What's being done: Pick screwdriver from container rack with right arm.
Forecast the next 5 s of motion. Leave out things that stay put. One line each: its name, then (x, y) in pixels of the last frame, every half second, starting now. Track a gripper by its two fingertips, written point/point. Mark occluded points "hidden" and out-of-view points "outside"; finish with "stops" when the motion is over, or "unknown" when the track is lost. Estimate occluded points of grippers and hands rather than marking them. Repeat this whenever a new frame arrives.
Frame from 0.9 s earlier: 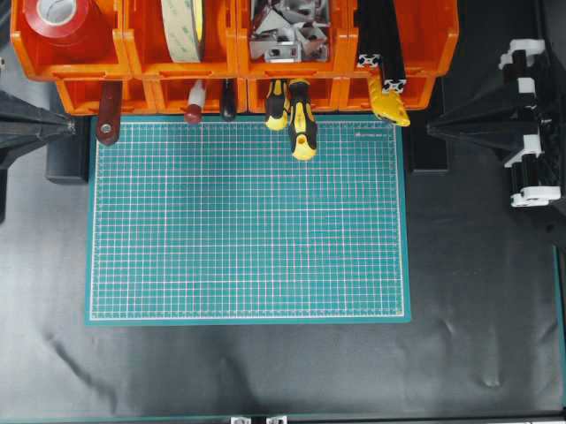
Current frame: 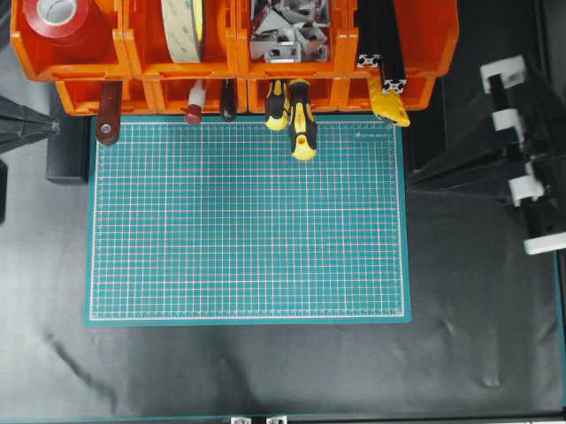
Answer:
large yellow and black screwdriver: (300, 90) (300, 90) (300, 90) (300, 90) (300, 90) (300, 90) (301, 91) (302, 91) (319, 96) (355, 131) (392, 165)
robot's left gripper: (52, 116)/(51, 124) (59, 126)/(58, 134) (61, 131)/(60, 139) (62, 132)/(61, 139) (62, 131)/(61, 139) (63, 132)/(62, 140) (63, 131)/(62, 139) (63, 131)/(62, 139) (59, 130)/(58, 137) stops
robot's right gripper: (424, 181)/(421, 169) (344, 208)/(341, 196) (321, 181)/(319, 173) (338, 195)/(338, 184) (323, 222)/(312, 179) (300, 190)/(286, 147) (296, 173)/(283, 131) (296, 164)/(290, 140) (315, 167)/(311, 141) (350, 189)/(347, 165) (391, 226)/(392, 205)

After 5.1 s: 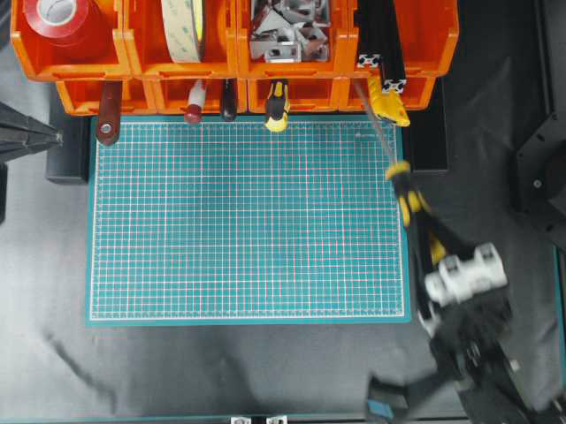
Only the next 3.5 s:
large yellow and black screwdriver: (399, 172) (356, 241) (271, 255) (246, 223) (253, 220) (260, 226) (262, 219) (262, 217)
robot's left gripper: (58, 129)/(57, 137) (30, 121)/(29, 129) (25, 119)/(23, 127) (25, 124)/(23, 132) (26, 125)/(25, 133) (27, 125)/(25, 133) (28, 128)/(26, 136) (34, 133)/(33, 141)
robot's right gripper: (395, 248)/(396, 229) (376, 309)/(370, 295) (306, 315)/(294, 299) (276, 274)/(261, 254) (281, 279)/(265, 259) (294, 301)/(267, 268) (292, 316)/(264, 277) (294, 299)/(285, 241)

